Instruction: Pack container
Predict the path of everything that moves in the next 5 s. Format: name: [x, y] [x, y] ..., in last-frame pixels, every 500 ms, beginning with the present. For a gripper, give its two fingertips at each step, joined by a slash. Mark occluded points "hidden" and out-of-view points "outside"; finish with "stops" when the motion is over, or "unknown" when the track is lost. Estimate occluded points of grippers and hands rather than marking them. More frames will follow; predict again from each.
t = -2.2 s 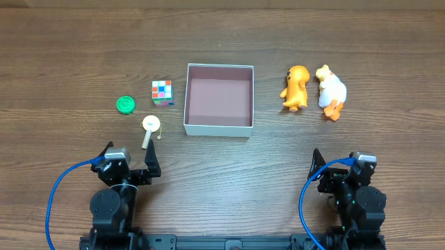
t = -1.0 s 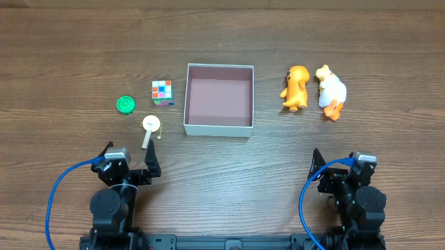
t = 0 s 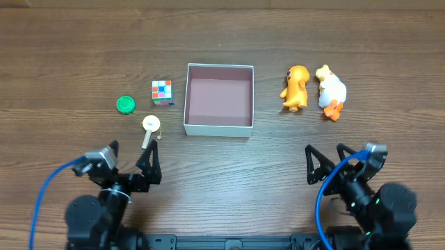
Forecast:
orange toy dinosaur: [296, 88] [296, 88] [296, 88] [296, 90] [275, 82] [227, 75] [211, 97] [221, 105] [224, 106] [216, 106] [203, 106]
left gripper: [115, 141]/[154, 140] [113, 105]/[148, 104] [129, 122]/[156, 122] [134, 125]/[160, 125] [124, 122]/[152, 122] [98, 121]/[130, 119] [90, 127]/[122, 124] [92, 124]/[124, 121] stops
right gripper: [308, 146]/[341, 144] [306, 108]/[331, 105] [291, 90]/[315, 91] [293, 92]/[313, 94] [275, 87]/[290, 90] [229, 82]/[245, 85] [203, 100]/[224, 101] [220, 97]/[244, 99] [232, 103]/[252, 104] [220, 109]/[239, 109] [201, 108]/[222, 106]

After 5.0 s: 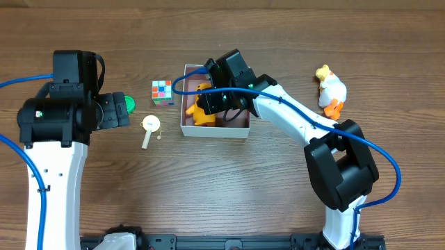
white box with pink interior: [216, 101] [216, 101] [208, 101] [209, 103] [220, 104] [227, 104] [227, 104] [223, 105] [228, 103] stops
orange toy dinosaur: [203, 106] [214, 106] [202, 106] [196, 107] [216, 108] [232, 108] [232, 108] [227, 108] [232, 107] stops
right gripper: [201, 108]/[222, 106] [219, 105]/[239, 104] [213, 104]/[232, 103] [217, 101]/[237, 101] [235, 94]/[256, 95] [232, 99]/[254, 100] [204, 126]/[224, 122] [212, 97]/[233, 98] [248, 95]/[265, 97] [272, 90]/[293, 92] [274, 93]/[296, 95]

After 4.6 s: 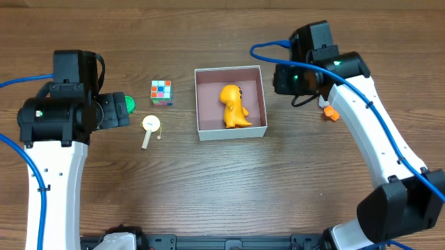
orange toy dinosaur: [234, 107] [230, 107] [226, 106] [225, 106] [225, 106] [225, 106] [224, 106] [217, 108] [211, 110] stops
white plush duck: [332, 92] hidden hidden [332, 92] [329, 92] [292, 95] [233, 102] stops
left gripper: [93, 123]/[125, 120] [93, 123]/[125, 120] [93, 123]/[125, 120] [93, 123]/[125, 120] [93, 123]/[125, 120] [93, 123]/[125, 120] [93, 123]/[125, 120] [93, 123]/[125, 120] [93, 123]/[125, 120] [93, 123]/[125, 120] [109, 101]/[142, 99]
right gripper: [276, 89]/[298, 91] [274, 95]/[296, 96] [271, 100]/[293, 102] [309, 85]/[332, 89] [326, 89]/[347, 94] [287, 98]/[307, 104] [225, 107]/[245, 112] [222, 107]/[247, 110] [215, 106]/[247, 106] [261, 85]/[293, 91] [305, 80]/[333, 91]

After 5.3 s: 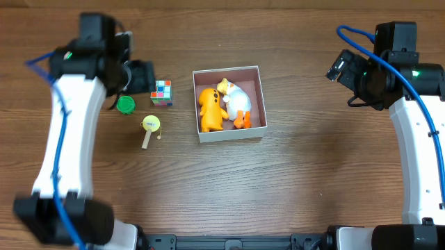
multicolored puzzle cube: [161, 92] [161, 92] [163, 92] [162, 82] hidden hidden hidden [231, 118] [235, 118] stops
left gripper: [118, 89]/[152, 87] [144, 88]/[178, 91] [151, 95]/[175, 96] [150, 83]/[175, 84] [188, 91]/[215, 94] [219, 111]/[245, 115] [217, 119]/[243, 122] [220, 115]/[248, 117] [221, 113]/[245, 116] [222, 116]/[244, 121] [224, 116]/[245, 122]

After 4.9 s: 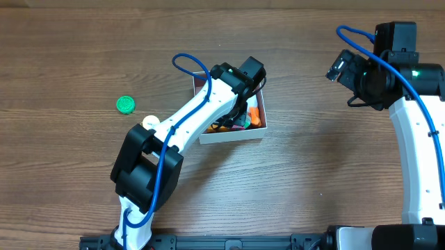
white box with pink interior: [229, 106] [229, 106] [224, 109] [216, 112] [213, 113] [213, 113] [213, 113] [213, 113] [221, 115] [225, 116] [225, 116]
orange toy dinosaur: [215, 111] [215, 111] [208, 113] [199, 115] [195, 115] [195, 115] [195, 115] [195, 115] [201, 119] [205, 121] [205, 121]
white plush duck: [244, 102] [244, 102] [240, 108] [233, 114] [231, 116] [231, 116] [231, 116] [231, 116] [237, 115] [240, 113] [240, 113]
multicolored puzzle cube: [238, 118] [237, 119] [229, 124] [218, 128] [213, 131] [213, 131] [213, 131] [213, 131] [223, 133] [228, 133] [228, 133]
left gripper: [222, 117]/[243, 123] [227, 111]/[250, 118] [221, 116]/[246, 124] [214, 119]/[238, 125] [207, 111]/[232, 115] [220, 116]/[247, 122] [228, 121]/[254, 129] [229, 123]/[254, 130] [229, 119]/[256, 123] [195, 104]/[223, 108] [137, 95]/[165, 94]

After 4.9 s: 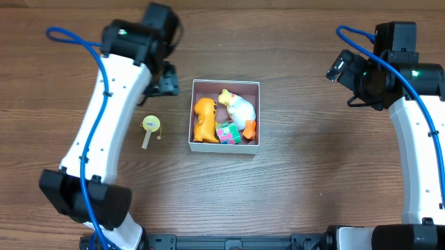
green round plastic toy: hidden [126, 105] [126, 105] [128, 106] [128, 106] [127, 106] [156, 97] [201, 89] [224, 118] [227, 121] [227, 121]
left gripper: [146, 91]/[175, 92] [113, 107]/[138, 101] [117, 110]/[143, 104] [118, 110]/[138, 105] [119, 110]/[140, 105] [118, 109]/[138, 106] [146, 97]/[166, 97] [191, 88]/[212, 93] [213, 110]/[235, 117] [170, 95]/[197, 100] [139, 114]/[165, 115]

